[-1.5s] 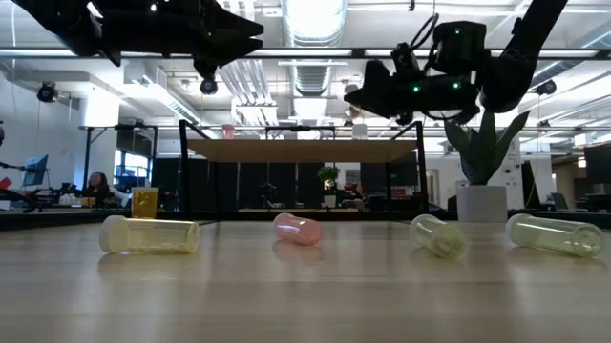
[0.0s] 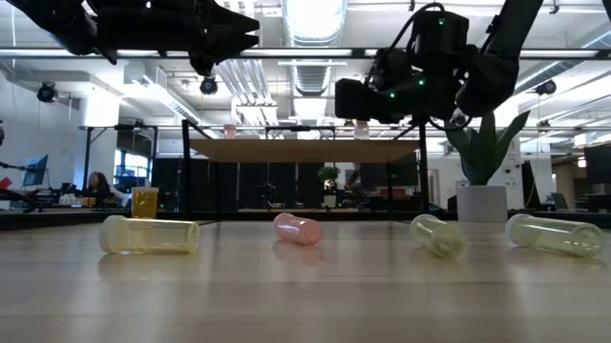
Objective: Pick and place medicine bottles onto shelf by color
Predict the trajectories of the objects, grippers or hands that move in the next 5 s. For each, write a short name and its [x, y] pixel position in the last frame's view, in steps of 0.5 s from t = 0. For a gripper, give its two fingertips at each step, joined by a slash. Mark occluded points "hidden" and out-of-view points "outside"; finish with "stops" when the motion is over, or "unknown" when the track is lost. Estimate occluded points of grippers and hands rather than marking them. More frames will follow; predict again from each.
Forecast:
pale yellow pill bottle: [360, 111] [343, 94] [327, 77] [315, 70] [311, 77] [306, 84] stops
robot's left gripper: [258, 39]/[258, 26] [258, 39]/[258, 27] [259, 42]/[259, 29] [275, 59]/[278, 41] [279, 60]/[282, 42] [285, 63]/[286, 50] [301, 82]/[303, 71] stops
robot's right gripper: [352, 122]/[361, 123] [352, 111]/[360, 113] [324, 83]/[330, 87] [299, 72]/[303, 78] [293, 84]/[296, 89] [292, 87]/[295, 92] stops

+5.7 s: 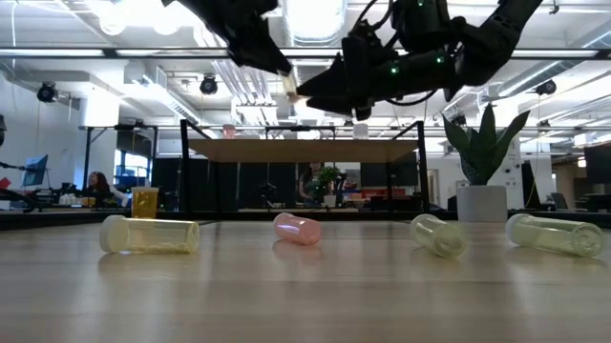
pale yellow pill bottle: [289, 84] [260, 87] [259, 109] [258, 117] [258, 126] [258, 134] stops
robot's left gripper: [285, 73]/[286, 70] [255, 82]/[257, 82] [257, 111]/[259, 111] [255, 128]/[258, 128] [255, 130]/[258, 130] [254, 127]/[260, 127] [242, 97]/[249, 96] [230, 70]/[231, 61] [213, 96]/[206, 83] [236, 84]/[230, 68] [225, 96]/[218, 80]
robot's right gripper: [296, 98]/[305, 109] [307, 78]/[316, 90] [307, 84]/[315, 95] [307, 84]/[315, 95] [307, 84]/[315, 95] [307, 84]/[315, 96] [307, 83]/[315, 95] [318, 41]/[321, 58] [339, 32]/[337, 54] [347, 81]/[347, 101] [346, 88]/[344, 106]

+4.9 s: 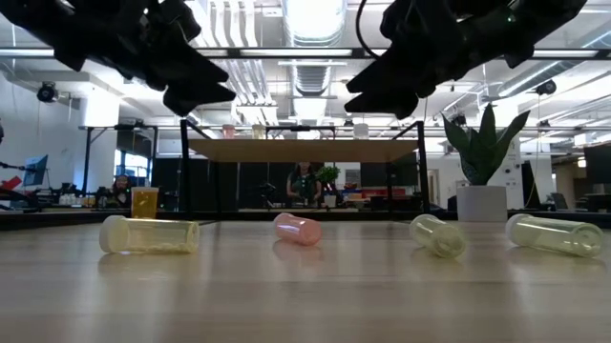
amber pill bottle: [144, 206] [144, 206] [144, 206] [144, 206] [144, 206] [144, 206] [142, 204] [143, 170] [146, 116] [196, 86] [246, 87]
robot's left gripper: [231, 96]/[224, 80] [172, 87]/[178, 82] [136, 128]/[150, 135] [134, 158]/[150, 164] [141, 184]/[157, 189] [134, 200]/[150, 206] [137, 192]/[148, 195] [133, 168]/[144, 171] [145, 107]/[155, 104] [195, 77]/[202, 71] [247, 84]/[253, 80]
robot's right gripper: [344, 96]/[342, 113] [355, 62]/[353, 82] stops

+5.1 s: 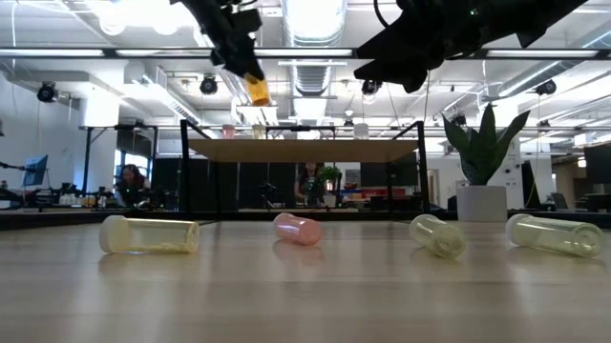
amber pill bottle: [256, 89] [288, 98] [290, 121] [287, 132] [286, 134] stops
robot's left gripper: [257, 82]/[262, 78] [289, 91]/[291, 90] [291, 117]/[293, 118] [286, 124]/[288, 125] [284, 126]/[287, 126] [283, 127]/[285, 126] [283, 129]/[286, 128] [286, 118]/[290, 117] [277, 44]/[280, 39] [257, 2]/outside [231, 9]/outside
robot's right gripper: [354, 62]/[352, 80] [353, 64]/[353, 82] [353, 64]/[353, 82] [353, 63]/[353, 82] [353, 63]/[353, 82] [353, 63]/[353, 82] [353, 63]/[353, 82] [353, 63]/[353, 82] [353, 64]/[353, 82] [360, 54]/[356, 75] [373, 83]/[372, 102]

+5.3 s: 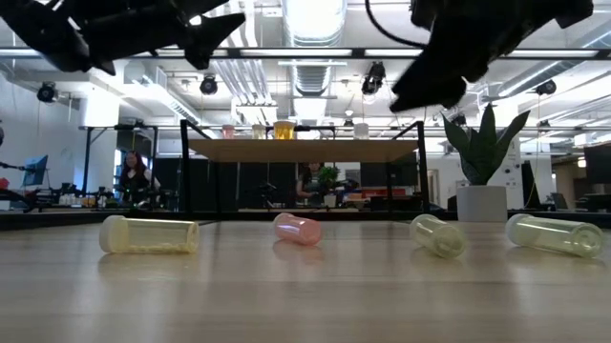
yellow-green pill bottle: [555, 235] [555, 235] [555, 235] [555, 235] [555, 235] [561, 235] [575, 235] [578, 234] stops
robot's left gripper: [245, 16]/outside [239, 4]/outside [247, 16]/outside [252, 21]/outside [209, 11]/outside [222, 23]/outside [228, 28]/outside stops
robot's right gripper: [391, 104]/[390, 119] [460, 133]/[464, 149] [499, 147]/[517, 166] [500, 194]/[520, 203] [522, 214]/[540, 226] [531, 246]/[551, 254] [557, 241]/[576, 252] [571, 254]/[594, 261] [599, 273]/[606, 271] [592, 267]/[592, 264] [572, 261]/[572, 258]

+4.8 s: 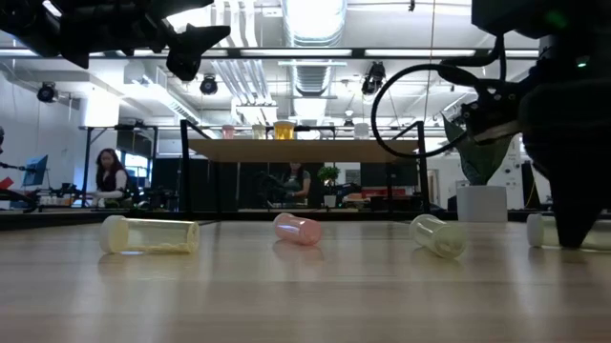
yellow-green pill bottle: [580, 232] [579, 232] [578, 232] [578, 232] [580, 231] [587, 228] [594, 225] [505, 127] [415, 30] [345, 25] [315, 55]
robot's right gripper: [572, 261]/[572, 259] [574, 261]/[574, 259] [582, 261]/[581, 259] [570, 248]/[570, 249] [562, 240]/[563, 240] [584, 265]/[583, 261] [584, 254]/[583, 252] [452, 140]/[456, 144] [400, 38]/[408, 41] [332, 33]/[339, 38] [307, 56]/[314, 59]

